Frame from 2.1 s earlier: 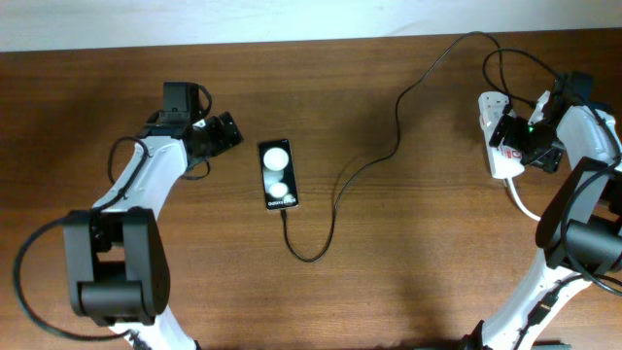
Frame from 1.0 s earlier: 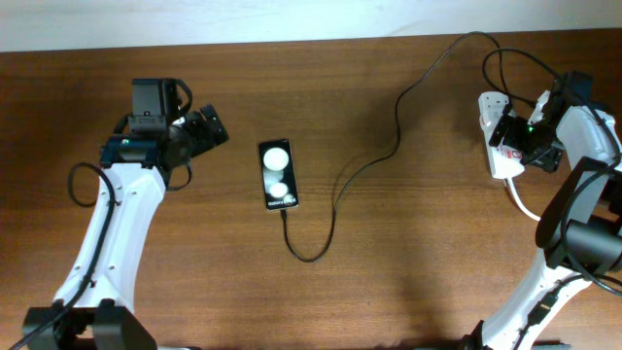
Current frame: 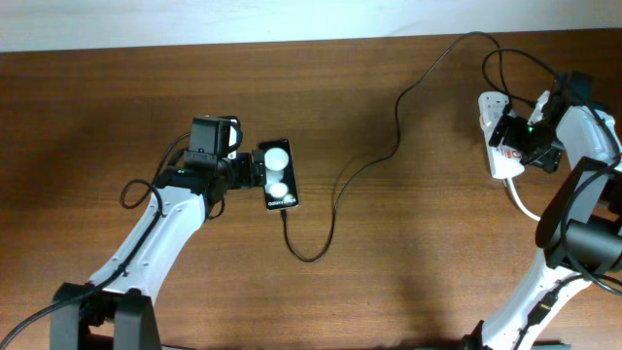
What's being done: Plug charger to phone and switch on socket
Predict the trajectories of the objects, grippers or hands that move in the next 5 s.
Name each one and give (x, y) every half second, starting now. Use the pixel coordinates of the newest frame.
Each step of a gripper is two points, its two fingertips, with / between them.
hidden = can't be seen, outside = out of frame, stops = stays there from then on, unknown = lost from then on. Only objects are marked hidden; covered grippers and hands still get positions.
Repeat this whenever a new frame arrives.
robot's left gripper: (216, 167)/(260, 164) (216, 163)/(261, 161) (221, 170)/(264, 170) (220, 179)/(263, 180) (213, 207)/(256, 208) (192, 227)/(235, 223) (189, 248)/(233, 244) (173, 228)/(221, 226) (164, 222)/(216, 221) stops

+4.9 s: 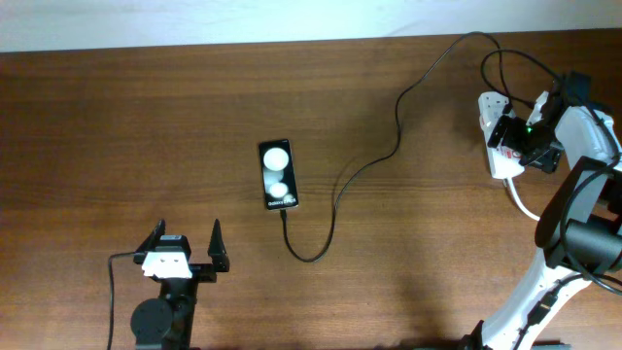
robot's right gripper: (490, 144)/(529, 162) (490, 144)/(529, 162) (490, 144)/(529, 162) (490, 144)/(529, 162) (490, 144)/(529, 162) (490, 144)/(529, 162) (490, 144)/(529, 162) (490, 144)/(529, 162) (492, 143)/(530, 161) (523, 105)/(568, 125) (555, 78)/(609, 100)

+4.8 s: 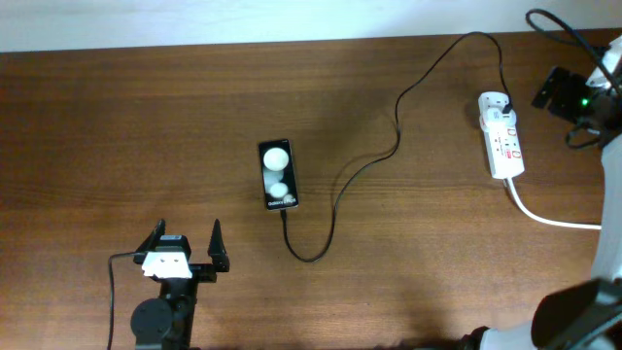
robot's right gripper: (542, 87)/(592, 108) (564, 74)/outside (515, 103)/(568, 120) (486, 151)/(534, 167) (473, 163)/(523, 176) (441, 206)/(487, 213) (438, 200)/(482, 206) (432, 210)/(475, 215) (437, 193)/(481, 197) (440, 190)/(486, 193) (435, 200)/(481, 200)

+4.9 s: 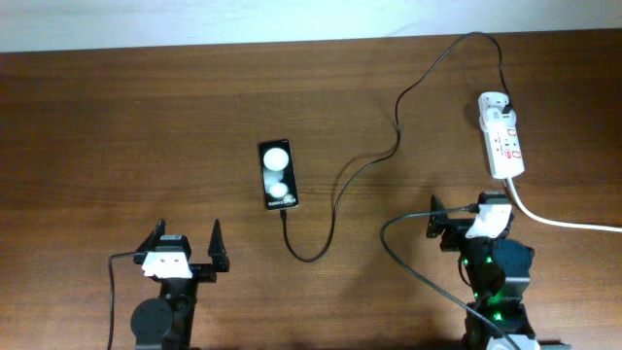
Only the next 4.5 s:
robot's right gripper: (435, 196)/(481, 195) (428, 228)/(473, 229) (427, 219)/(475, 214) (428, 216)/(477, 209) (432, 213)/(482, 206) stops

